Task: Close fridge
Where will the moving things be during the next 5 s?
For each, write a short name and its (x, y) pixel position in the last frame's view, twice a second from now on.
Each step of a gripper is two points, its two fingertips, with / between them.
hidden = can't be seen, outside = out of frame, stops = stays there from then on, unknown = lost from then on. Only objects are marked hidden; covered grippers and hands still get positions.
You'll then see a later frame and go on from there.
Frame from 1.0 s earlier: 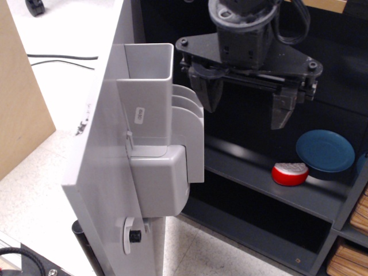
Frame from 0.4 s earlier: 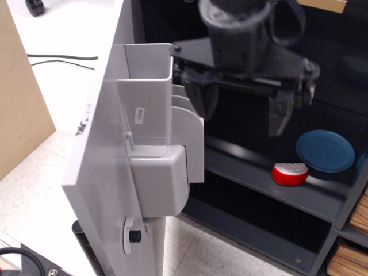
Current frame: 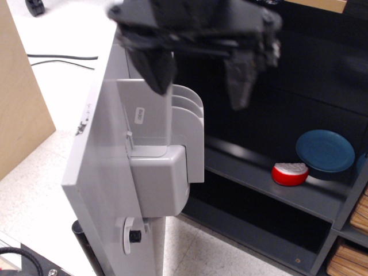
grey toy fridge door: (127, 154) (127, 154) (127, 154) (160, 151) (216, 142) (238, 132) (239, 126) stops
black robot gripper: (162, 94)/(239, 109) (94, 99)/(174, 106) (66, 115)/(146, 115) (129, 120)/(206, 117) (224, 93)/(297, 89) (256, 79)/(326, 79) (236, 89)/(304, 93) (259, 124)/(317, 133) (274, 128)/(328, 136) (276, 124)/(328, 129) (277, 120)/(329, 123)

